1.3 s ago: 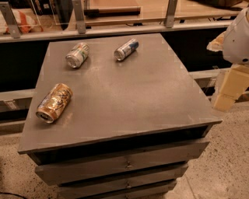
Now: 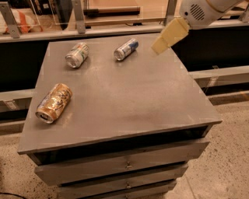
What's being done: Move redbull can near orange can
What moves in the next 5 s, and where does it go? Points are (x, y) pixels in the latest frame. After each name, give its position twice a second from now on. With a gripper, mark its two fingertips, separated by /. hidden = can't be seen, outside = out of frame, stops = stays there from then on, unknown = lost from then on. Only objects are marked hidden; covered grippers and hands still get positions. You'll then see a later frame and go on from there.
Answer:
robot gripper: (155, 52)/(159, 49) (147, 59)/(150, 56) (139, 66)/(142, 63) (134, 71)/(137, 68) (136, 73)/(139, 70) (133, 72)/(135, 69) (135, 66)/(138, 63) (139, 56)/(141, 53) (129, 52)/(131, 49) (118, 53)/(120, 51) (111, 56)/(114, 54)

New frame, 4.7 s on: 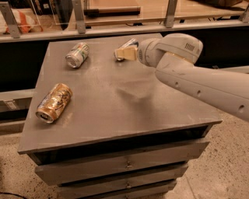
Red Bull can: (126, 49) (126, 49) (126, 49) (126, 49) (126, 49) (126, 49) hidden hidden hidden (128, 49) (137, 48)
robot gripper: (116, 54)/(118, 52) (109, 57)/(111, 55) (105, 57)/(107, 55) (102, 56)/(105, 54) (99, 55)/(102, 52) (106, 51)/(110, 49) (113, 47)/(118, 46) (118, 45)/(123, 44) (121, 44)/(126, 43) (119, 51)/(121, 48) (116, 63)/(114, 58)

